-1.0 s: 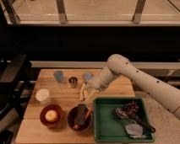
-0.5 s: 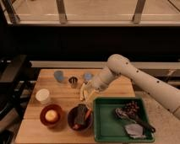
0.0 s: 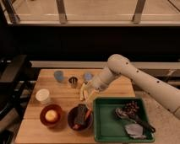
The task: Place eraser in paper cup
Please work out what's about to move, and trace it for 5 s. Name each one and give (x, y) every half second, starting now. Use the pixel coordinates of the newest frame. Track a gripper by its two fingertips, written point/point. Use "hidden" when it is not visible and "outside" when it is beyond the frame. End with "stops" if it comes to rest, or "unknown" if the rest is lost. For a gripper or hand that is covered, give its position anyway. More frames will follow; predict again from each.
black eraser: (81, 115) (81, 115) (81, 115) (81, 115) (81, 115) (81, 115) (81, 115) (83, 112) (84, 108) (77, 95) (60, 88)
robot's right gripper: (87, 103)/(85, 88) (87, 103)/(85, 88) (87, 103)/(85, 88) (85, 104)/(83, 89) (84, 109)/(81, 95) (83, 113)/(81, 100) (82, 114)/(80, 104) (82, 109)/(82, 107) (85, 99)/(85, 98) (78, 86)/(77, 85) (57, 78)/(56, 77)

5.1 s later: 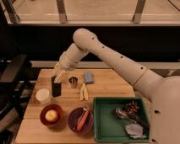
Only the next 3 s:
black eraser: (56, 86) (56, 88) (50, 88) (43, 86) (38, 86) (40, 89) (42, 94)
robot's right gripper: (57, 78)/(56, 77) (57, 79)/(56, 78) (51, 80)/(51, 79) (44, 77)/(43, 76) (40, 82)/(37, 74) (43, 88)/(38, 71) (46, 89)/(40, 72)

